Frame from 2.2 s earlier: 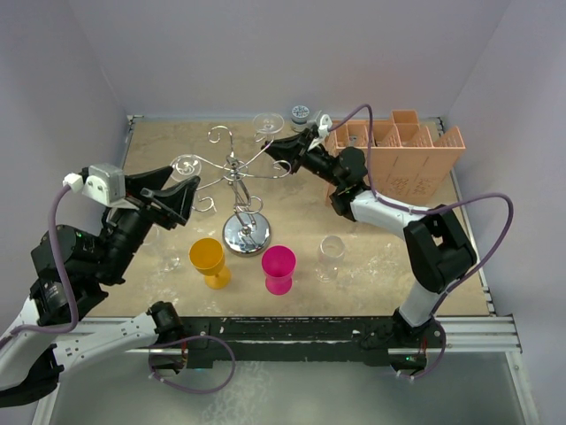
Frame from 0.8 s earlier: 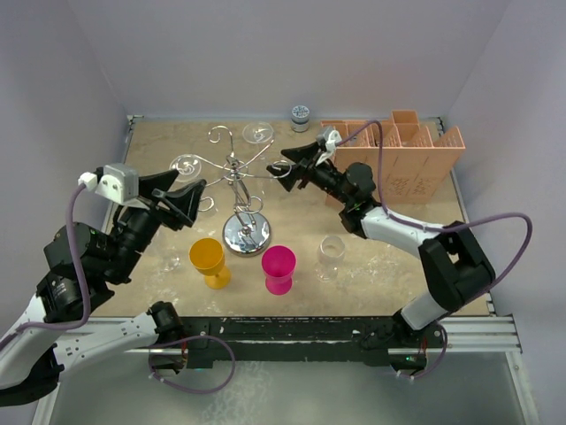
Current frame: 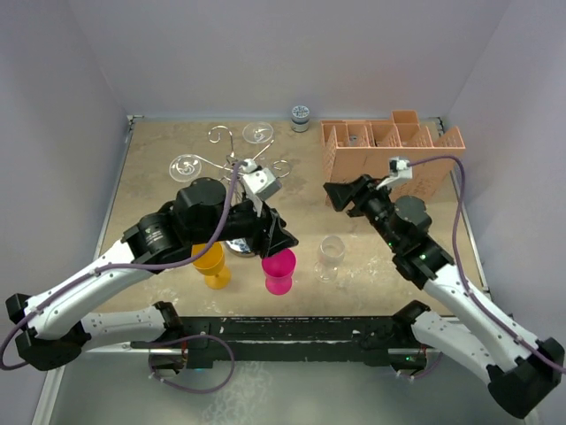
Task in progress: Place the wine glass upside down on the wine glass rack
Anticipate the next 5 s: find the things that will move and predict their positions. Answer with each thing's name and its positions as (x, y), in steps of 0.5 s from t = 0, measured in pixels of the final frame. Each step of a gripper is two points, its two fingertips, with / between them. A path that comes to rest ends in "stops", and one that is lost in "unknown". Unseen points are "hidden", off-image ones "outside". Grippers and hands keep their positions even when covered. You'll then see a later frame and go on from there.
pink wine glass: (279, 268) (279, 268) (279, 269) (282, 276) (282, 276) (281, 275) (281, 274) (282, 268) (288, 223) (302, 178) (322, 132)
robot's left gripper: (287, 225)/(297, 240) (273, 255)/(282, 269) (277, 256)/(286, 268) (284, 265)/(291, 277) (290, 259)/(297, 271) (289, 275)/(296, 288) (288, 275)/(292, 282) (291, 274)/(291, 275) (289, 227)/(290, 227) (301, 193)/(301, 194) (316, 156)/(316, 156)
robot's right gripper: (327, 183)/(342, 184) (339, 212)/(353, 213) (333, 216)/(347, 217) (328, 214)/(343, 216) (329, 213)/(344, 215) (330, 212)/(345, 213) (333, 210)/(347, 212) (338, 207)/(350, 209) (354, 195)/(363, 196) (372, 172)/(380, 170) (375, 151)/(371, 156)

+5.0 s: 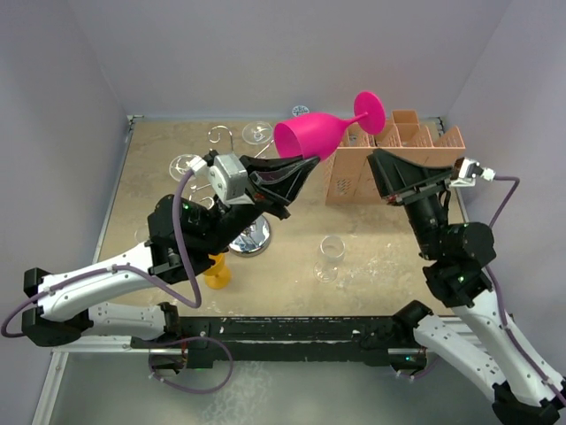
pink wine glass: (324, 129) (329, 123) (334, 124) (334, 123) (333, 144) (332, 165) (332, 172) (326, 179) (322, 181) (314, 172) (303, 165)
robot's left gripper: (317, 155)/(317, 155) (323, 150)/(324, 150) (326, 151)/(326, 152) (327, 158)/(327, 158) (289, 163)/(299, 168) (273, 170)/(285, 173) (315, 176)/(333, 177) (308, 152)/(320, 147) (322, 157)/(326, 156) (318, 149)/(318, 149) (307, 138)/(307, 138)
robot's right gripper: (375, 148)/(370, 153) (363, 111)/(356, 120) (360, 103)/(357, 105) (358, 100)/(358, 100) (354, 109)/(354, 109) (337, 146)/(337, 145) (331, 159)/(332, 158) (324, 168)/(325, 167) (321, 173)/(321, 172) (323, 180)/(336, 165) (340, 183)/(358, 166)

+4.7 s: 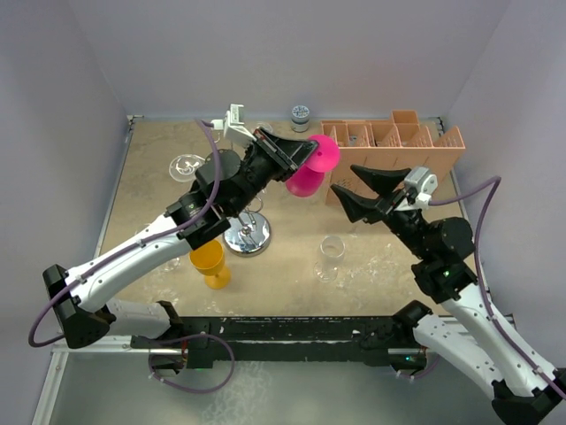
pink wine glass: (311, 167) (295, 166) (276, 169) (272, 174) (274, 184) (281, 188) (280, 180) (276, 181) (273, 184) (277, 191) (277, 192)
robot's left gripper: (315, 142)/(315, 142) (299, 139)/(299, 139) (274, 143)/(275, 143) (266, 147)/(266, 147) (266, 157)/(266, 157) (276, 160)/(276, 160) (280, 153)/(280, 152) (272, 155)/(274, 153) (263, 157)/(265, 155) (249, 161)/(251, 158) (244, 165)/(251, 163)
robot's right gripper: (334, 183)/(351, 165) (340, 183)/(358, 166) (343, 180)/(362, 166) (346, 178)/(365, 166) (348, 178)/(367, 166) (352, 178)/(371, 168) (351, 180)/(370, 170) (346, 183)/(363, 174) (343, 184)/(360, 176) (335, 181)/(351, 177) (330, 202)/(346, 197)

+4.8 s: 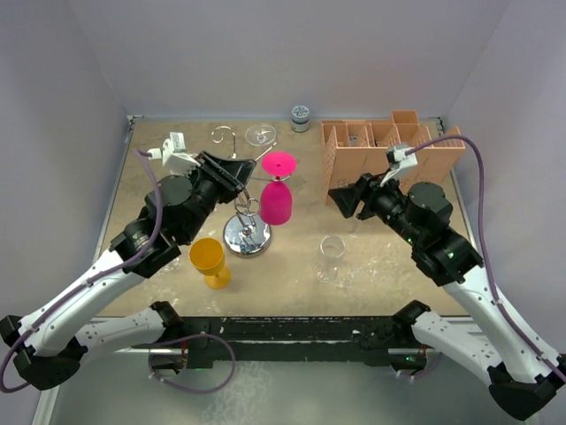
clear wine glass: (330, 258) (330, 258) (330, 258) (328, 257) (327, 252) (333, 229) (355, 185) (359, 161) (359, 143) (344, 155) (341, 161)
robot's left gripper: (248, 164)/(252, 161) (224, 171)/(234, 170) (190, 176)/(203, 176) (182, 178)/(196, 178) (181, 179)/(195, 179) (207, 171)/(220, 171) (272, 156)/(281, 151) (288, 142)/(294, 133) (319, 144)/(325, 134) (325, 137)/(328, 131) (315, 132)/(316, 129)
robot's right gripper: (331, 189)/(349, 184) (328, 226)/(342, 219) (320, 240)/(332, 235) (313, 256)/(324, 251) (318, 243)/(319, 243) (332, 221)/(332, 221) (365, 185)/(365, 185) (406, 162)/(407, 162) (376, 154)/(377, 154) (362, 170)/(362, 170) (360, 178)/(361, 178)

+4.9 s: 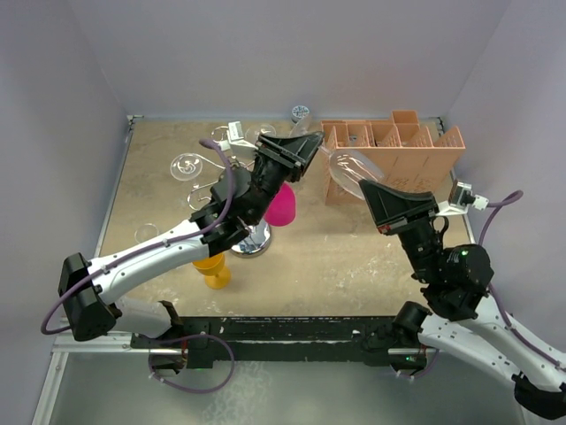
clear wine glass: (342, 162) (334, 157) (325, 156) (317, 175) (319, 190) (322, 195) (324, 198) (350, 180) (348, 181) (344, 185) (343, 182)
robot's left gripper: (318, 136)/(319, 132) (316, 121)/(317, 120) (309, 118)/(310, 118) (321, 141)/(322, 141) (330, 163)/(331, 164) (333, 169)/(334, 170) (329, 167)/(335, 179) (316, 159)/(321, 160) (326, 153)/(330, 148) (333, 157)/(336, 153) (337, 156)/(337, 156)
robot's right gripper: (362, 179)/(363, 179) (356, 177)/(356, 177) (344, 191)/(355, 186) (338, 181)/(359, 172) (320, 178)/(335, 169) (315, 178)/(322, 172) (319, 179)/(320, 179) (349, 163)/(351, 163) (345, 167)/(346, 166) (336, 172)/(337, 171) (332, 174)/(334, 172)

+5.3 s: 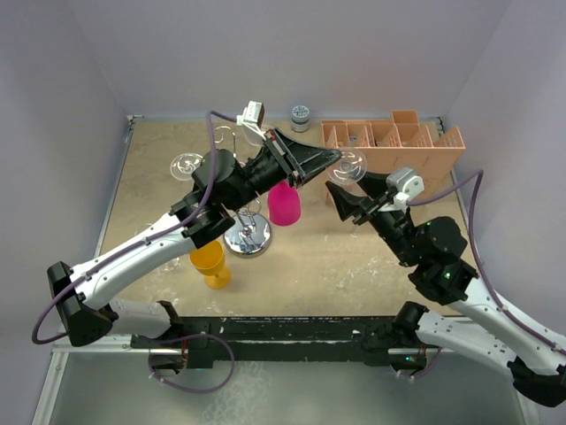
clear wine glass: (344, 179) (332, 128) (310, 95) (247, 75) (205, 113) (198, 136) (208, 153) (212, 154) (226, 156) (227, 153) (227, 148)
robot's left gripper: (339, 152)/(339, 152) (326, 101)/(326, 101) (309, 65)/(309, 65) (239, 45)/(239, 45) (195, 85)/(195, 85) (189, 114)/(189, 114) (198, 128)/(198, 127) (203, 126)/(203, 126) (218, 128)/(218, 128) (218, 123)/(218, 123) (218, 117)/(219, 117)
robot's right gripper: (328, 180)/(346, 166) (359, 183)/(386, 165) (365, 185)/(391, 166) (354, 186)/(379, 168) (353, 187)/(377, 170) (350, 190)/(374, 173) (345, 192)/(368, 176) (342, 191)/(365, 175) stops

